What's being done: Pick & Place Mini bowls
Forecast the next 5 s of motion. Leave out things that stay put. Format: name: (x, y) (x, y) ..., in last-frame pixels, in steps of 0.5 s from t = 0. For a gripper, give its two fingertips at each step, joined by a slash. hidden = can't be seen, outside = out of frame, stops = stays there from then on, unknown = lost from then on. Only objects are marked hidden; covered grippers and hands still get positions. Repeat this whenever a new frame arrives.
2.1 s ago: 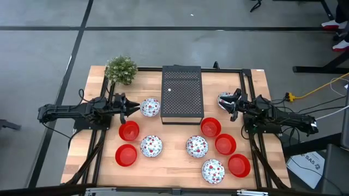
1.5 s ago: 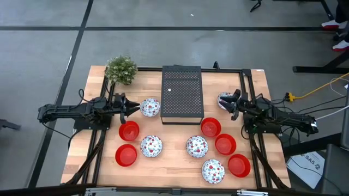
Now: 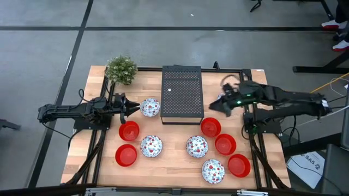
red mini bowl: (210, 127) (210, 127) (210, 127) (210, 127) (210, 127) (210, 127) (211, 126) (212, 126) (213, 125) (218, 113) (219, 90)
robot's right gripper: (207, 109)/(208, 106) (198, 134)/(200, 129) (204, 144)/(207, 139) (208, 142)/(209, 136) (210, 139)/(210, 134) (210, 139)/(210, 133) (209, 134)/(209, 133) (211, 135)/(211, 135) (212, 134)/(212, 134) (216, 122)/(216, 122) (216, 99)/(216, 99)

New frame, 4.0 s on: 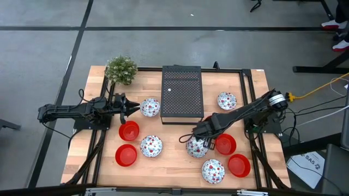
red mini bowl: (213, 125) (218, 113) (219, 90) (208, 63) (196, 63) (184, 70) stops
robot's right gripper: (212, 134)/(212, 134) (216, 122)/(216, 122) (216, 99)/(216, 99) (208, 73)/(208, 73) (193, 70)/(193, 70) (186, 80)/(186, 79) (188, 77)/(188, 76) (187, 80)/(187, 76) (182, 73)/(182, 68) (185, 100)/(185, 95) (190, 136)/(191, 131)

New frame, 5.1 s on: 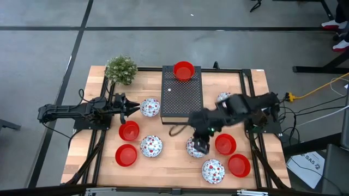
red mini bowl: (225, 144) (225, 144) (225, 144) (225, 144) (225, 144) (225, 144) (224, 143) (223, 143) (222, 142) (217, 138) (210, 135)
robot's right gripper: (192, 141)/(194, 136) (204, 162)/(206, 157) (209, 164)/(212, 160) (215, 155)/(218, 151) (216, 152)/(219, 149) (215, 149)/(218, 146) (216, 149)/(218, 147) (217, 149)/(217, 149) (216, 150)/(216, 149) (212, 146)/(212, 146) (205, 145)/(205, 145)

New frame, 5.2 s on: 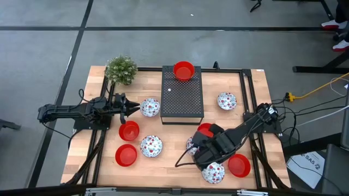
red mini bowl: (207, 133) (196, 123) (189, 103) (186, 78) (187, 65) (188, 60) (187, 65) (186, 68) stops
robot's right gripper: (203, 145)/(203, 145) (194, 135)/(194, 135) (188, 116)/(188, 116) (186, 91)/(187, 91) (185, 74)/(186, 73) (185, 68)/(185, 68) (185, 71)/(185, 71) stops

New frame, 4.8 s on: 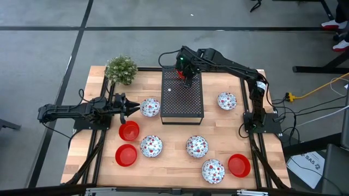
robot's right gripper: (184, 73)/(184, 72) (185, 71)/(185, 71) (186, 73)/(186, 73) (183, 78)/(184, 76) (181, 76)/(182, 74) (180, 77)/(180, 75) (179, 103)/(180, 102) (181, 142)/(181, 141) (199, 169)/(200, 168) (222, 180)/(222, 179) (228, 188)/(228, 187)

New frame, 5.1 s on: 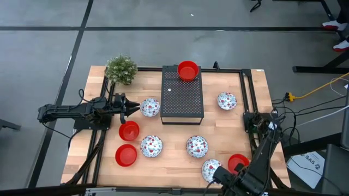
red mini bowl: (239, 166) (239, 166) (239, 166) (239, 165) (239, 164) (235, 164) (226, 157) (212, 146) (195, 128) (184, 109) (182, 97)
robot's right gripper: (227, 188)/(228, 187) (236, 180)/(237, 179) (235, 175)/(239, 170) (231, 174)/(235, 169) (233, 172)/(233, 171) (231, 175)/(232, 175) (223, 169)/(223, 169) (208, 157)/(208, 157) (191, 140)/(191, 140) (184, 117)/(184, 117) (184, 106)/(183, 105)

